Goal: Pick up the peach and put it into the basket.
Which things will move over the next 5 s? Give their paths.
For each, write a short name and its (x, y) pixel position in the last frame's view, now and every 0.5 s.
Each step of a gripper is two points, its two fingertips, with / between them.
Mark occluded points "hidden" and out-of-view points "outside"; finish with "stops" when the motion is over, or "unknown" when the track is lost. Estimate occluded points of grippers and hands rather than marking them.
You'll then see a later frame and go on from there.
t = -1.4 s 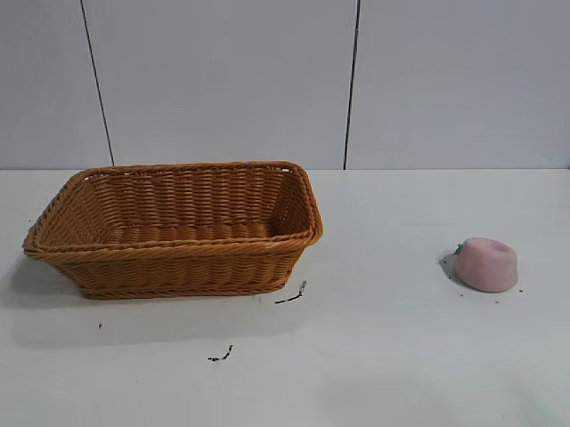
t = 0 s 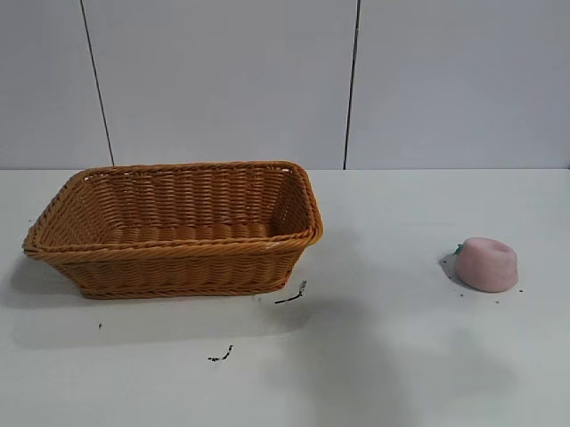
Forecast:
pink peach: (486, 264) (486, 264) (486, 264) (486, 264) (492, 258) (513, 159) (472, 55) (376, 93) (273, 158) (202, 208) (205, 225)
black robot gripper: outside (529, 158)/(567, 156) (474, 213)/(545, 212) (450, 257)/(533, 257) (477, 266)/(506, 257) (503, 166)/(516, 158) (460, 60)/(473, 55) (366, 101)/(379, 95) (264, 168)/(277, 162) (178, 218)/(218, 209) (156, 158)/(231, 144)

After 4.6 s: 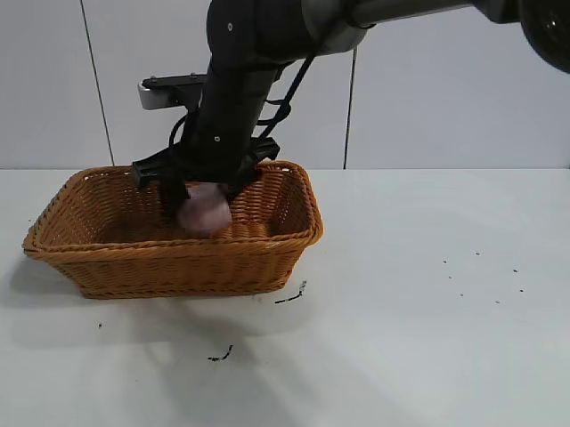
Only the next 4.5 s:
pink peach: (204, 210) (206, 227) stops
black robot gripper: (173, 219)/(224, 208) (154, 150)/(232, 135) (282, 106)/(353, 99) (390, 91)/(462, 89) (465, 43)/(549, 41) outside outside outside outside outside

